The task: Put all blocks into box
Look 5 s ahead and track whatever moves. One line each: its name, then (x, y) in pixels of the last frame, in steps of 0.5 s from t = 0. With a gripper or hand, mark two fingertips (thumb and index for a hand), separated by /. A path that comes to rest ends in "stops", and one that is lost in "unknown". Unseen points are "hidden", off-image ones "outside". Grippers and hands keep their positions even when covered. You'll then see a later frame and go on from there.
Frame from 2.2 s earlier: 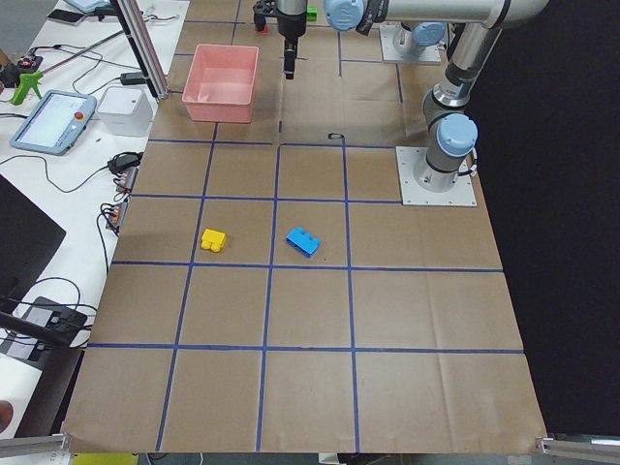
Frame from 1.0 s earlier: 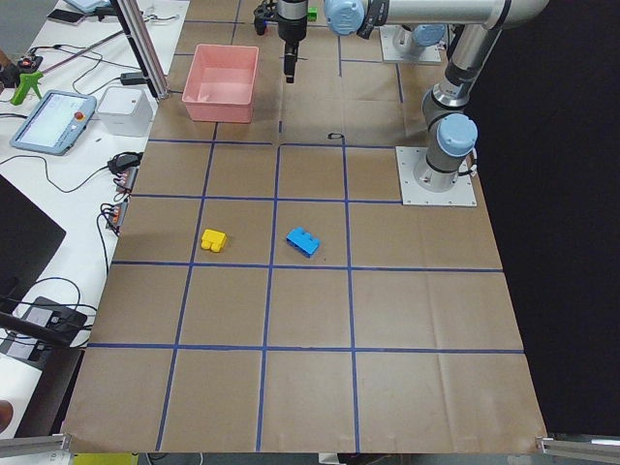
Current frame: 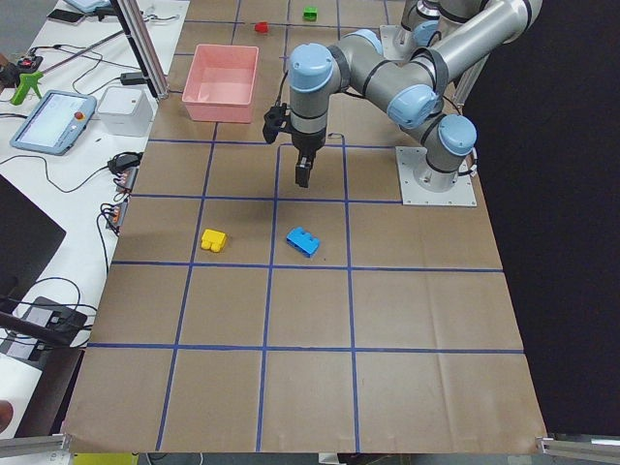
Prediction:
blue block: (302, 241) (302, 241) (302, 241) (302, 241) (302, 241) (302, 241) (302, 241) (301, 237) (301, 234) (292, 211) (275, 165)
robot's left gripper: (303, 185)/(310, 157) (305, 195)/(323, 172) (294, 217)/(318, 200) (287, 241)/(307, 224) (290, 244)/(308, 226) (291, 246)/(309, 228) (291, 248)/(308, 231) (293, 248)/(307, 233) (293, 247)/(305, 234) (285, 213)/(294, 196) (267, 171)/(271, 153)
robot's right gripper: outside outside outside outside outside (314, 4)/outside (310, 6)/outside (310, 11)/outside (312, 16)/(310, 5) stops

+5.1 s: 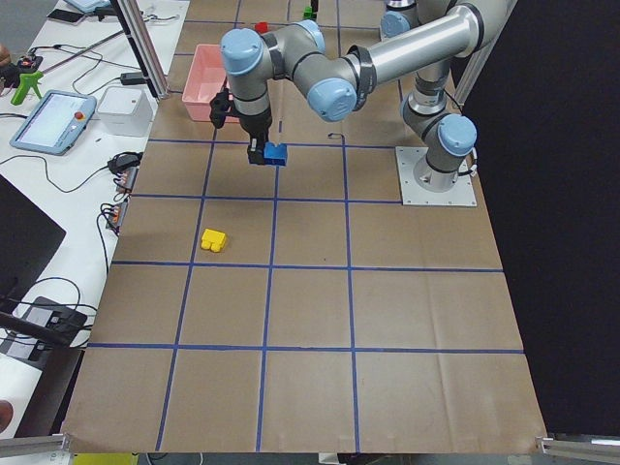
blue block: (270, 154) (235, 106) (224, 78) (225, 70) (224, 83) (223, 97) hidden hidden hidden hidden hidden
green block: (310, 14) hidden hidden hidden hidden hidden hidden hidden (220, 91) (224, 93) (225, 94)
robot's left gripper: (261, 163)/(264, 145) (224, 117)/(227, 102) (219, 77)/(220, 63) (223, 78)/(223, 66) (223, 89)/(223, 78) (221, 83)/(219, 65) (214, 74)/(213, 54) (210, 98)/(212, 78) (207, 143)/(215, 121) (203, 203)/(218, 179) (200, 235)/(217, 211)
robot's right gripper: (314, 18)/(313, 8) (315, 17)/(314, 7) (314, 13)/(313, 10) outside outside outside outside (216, 34)/(215, 33) (225, 47)/(213, 40) (231, 26)/(216, 14) (240, 1)/outside

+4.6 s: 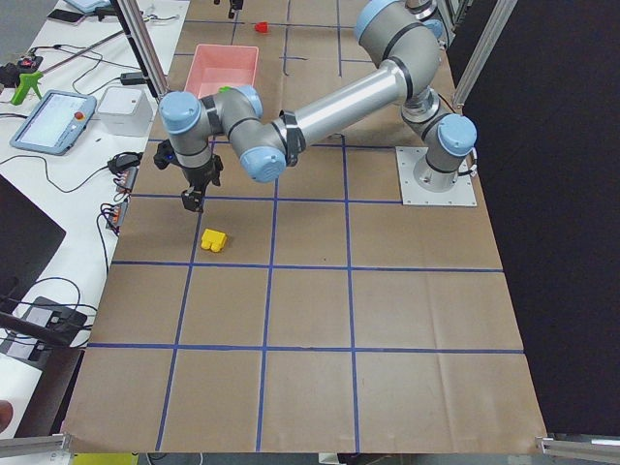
yellow block: (213, 240) (213, 240) (213, 240) (213, 240) (213, 240) (209, 233) (205, 196) (206, 134) (216, 100) (224, 84) (231, 90)
robot's left gripper: (202, 213)/(217, 189) (200, 239)/(216, 216) (202, 248)/(217, 226) (207, 252)/(222, 231) (209, 251)/(220, 234) (204, 246)/(214, 231) (202, 207)/(212, 191) (203, 142)/(207, 127) (219, 96)/(218, 83) (226, 91)/(222, 80) (227, 88)/(221, 73)
robot's right gripper: (231, 17)/(218, 4) (243, 0)/outside (252, 12)/outside (257, 30)/(256, 16) (265, 36)/(264, 23) (265, 35)/(264, 25) (260, 26)/(260, 21) outside (238, 18)/(236, 13) (234, 43)/(231, 36) (237, 40)/(231, 26)

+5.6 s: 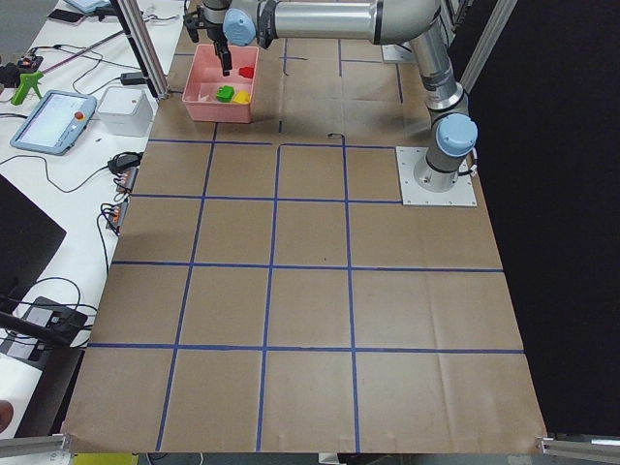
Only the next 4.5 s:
human hand: outside (2, 63)/(5, 67) (2, 63)/(4, 66) (1, 62)/(4, 66) (12, 56)/(17, 58) (24, 50)/(32, 49) (36, 44)/(46, 40) stops
robot's left gripper: (227, 76)/(220, 57) (244, 81)/(244, 62) (264, 81)/(271, 63) (270, 80)/(279, 61) (272, 78)/(280, 59) (276, 76)/(281, 57) stops
robot's right gripper: outside outside outside (316, 2)/outside outside stops

